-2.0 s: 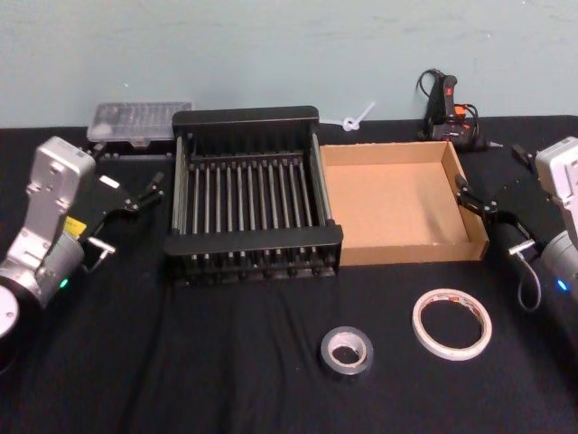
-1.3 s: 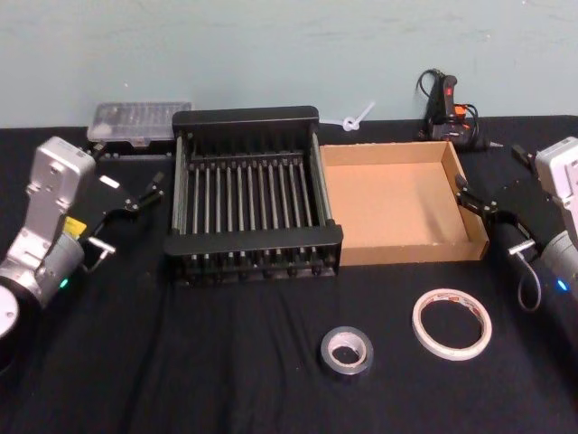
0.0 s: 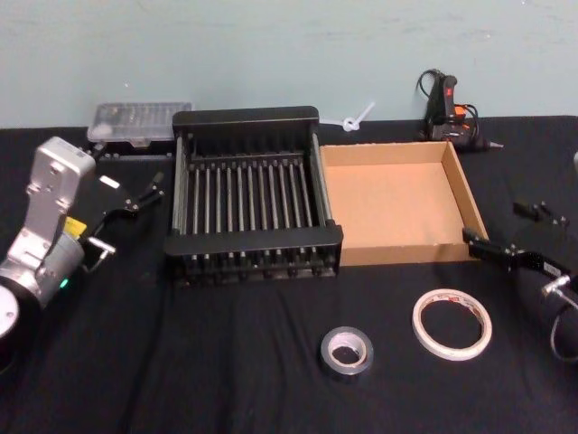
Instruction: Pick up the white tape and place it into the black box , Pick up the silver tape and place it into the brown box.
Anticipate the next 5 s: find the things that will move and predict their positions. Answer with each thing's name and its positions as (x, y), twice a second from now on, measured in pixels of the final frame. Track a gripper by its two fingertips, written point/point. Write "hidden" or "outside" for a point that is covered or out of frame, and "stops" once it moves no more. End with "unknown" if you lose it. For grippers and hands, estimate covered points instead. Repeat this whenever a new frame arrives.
white tape roll: (452, 325) (452, 325) (452, 325) (452, 325) (452, 325) (452, 325) (452, 325) (452, 325) (450, 326) (443, 331) (439, 332)
robot's right gripper: (464, 228)/(512, 204) (448, 283)/(491, 257) (442, 302)/(483, 275) (440, 310)/(480, 283) (438, 314)/(478, 287) (433, 316)/(472, 287) (430, 319)/(468, 290) (430, 319)/(468, 290) (432, 317)/(465, 292) (442, 310)/(457, 299) (449, 307)/(454, 303)

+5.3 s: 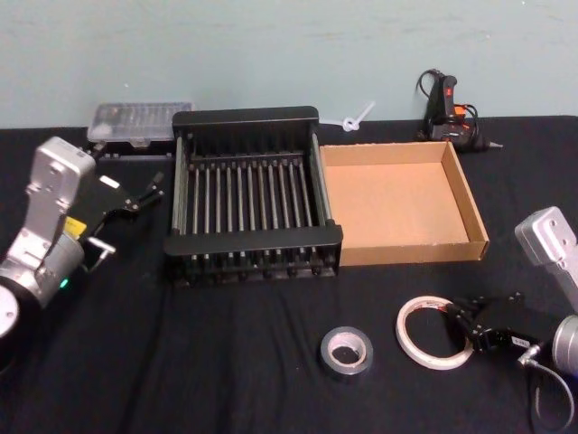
white tape roll: (436, 333) (426, 299) (401, 239) (360, 209) (319, 186) (291, 173) (288, 172) (274, 184) (267, 196) stops
robot's right gripper: (449, 307)/(454, 303) (441, 277)/(445, 273) (419, 215)/(423, 212) (378, 183)/(383, 179) (337, 160)/(341, 156) (303, 147)/(307, 143) (302, 146)/(306, 142) (298, 149)/(309, 139) (288, 157)/(316, 131) (284, 161)/(322, 127) (294, 162)/(333, 127)

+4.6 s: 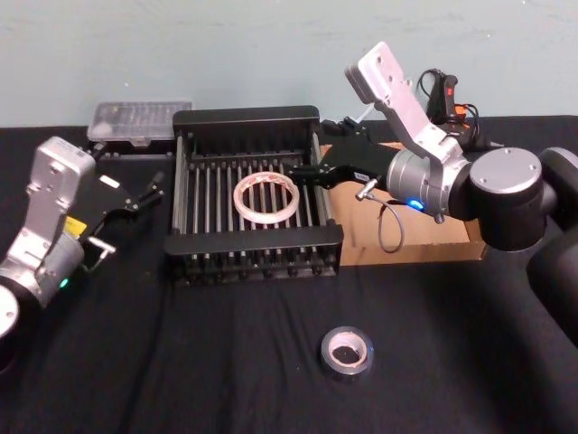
robot's right gripper: (284, 161)/(322, 127) (301, 164)/(339, 129) (341, 213)/(377, 173) (351, 292)/(380, 246) (347, 339)/(373, 291) (344, 345)/(369, 299) (341, 346)/(366, 301) (340, 347)/(365, 302) (341, 346)/(366, 302) (345, 337)/(360, 310) (353, 327)/(357, 319)

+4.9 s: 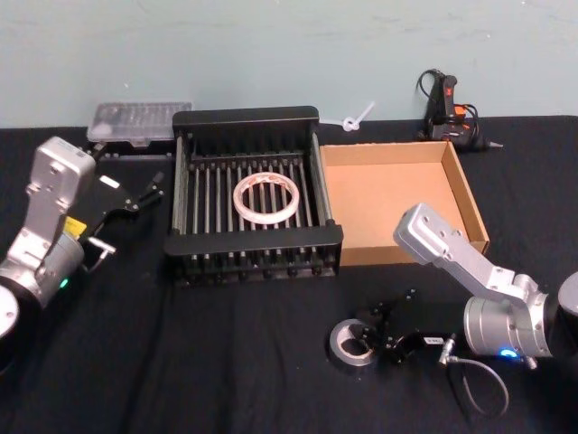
silver tape roll: (354, 345) (354, 345) (380, 275) (399, 222) (406, 198) (407, 205) (409, 221) stops
robot's right gripper: (352, 328)/(357, 318) (353, 327)/(358, 319) (374, 275)/(379, 268) (407, 196)/(414, 191) (412, 182)/(419, 177) (411, 182)/(419, 177) (399, 188)/(426, 172) (393, 192)/(434, 167) (401, 177)/(445, 151) (421, 164)/(472, 136) (438, 188)/(490, 164)

